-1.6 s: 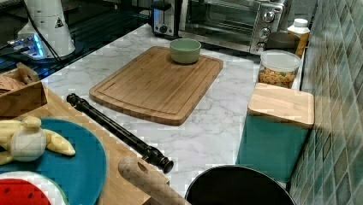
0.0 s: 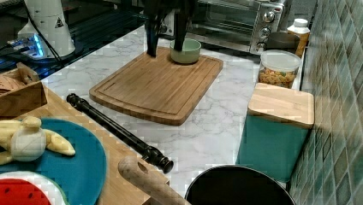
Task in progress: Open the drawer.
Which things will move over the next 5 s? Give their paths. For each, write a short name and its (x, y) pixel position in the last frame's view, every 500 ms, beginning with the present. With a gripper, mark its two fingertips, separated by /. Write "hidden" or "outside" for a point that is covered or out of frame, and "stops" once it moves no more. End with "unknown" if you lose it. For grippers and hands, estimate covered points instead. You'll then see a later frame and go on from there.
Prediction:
wooden drawer with black handle: (59, 176) (59, 176) (59, 176) (59, 176) (59, 176) (59, 176) (60, 175) (61, 174) (62, 173) (90, 153) (128, 127)
black robot gripper: (152, 56)/(178, 51) (136, 73)/(167, 67) (120, 91)/(156, 84) (107, 107)/(147, 99) (108, 117)/(147, 109) (109, 128)/(147, 120) (109, 135)/(146, 128) (108, 137)/(144, 132) (107, 138)/(142, 136) (132, 122)/(163, 124) (165, 99)/(188, 102)

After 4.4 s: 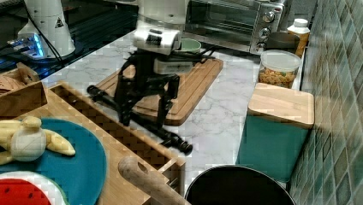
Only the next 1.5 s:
wooden drawer with black handle: (83, 159) (121, 133) (133, 124) (139, 120)
black robot gripper: (125, 126)/(158, 128) (158, 103)/(183, 106) (169, 95)/(193, 99) (174, 91)/(199, 96)

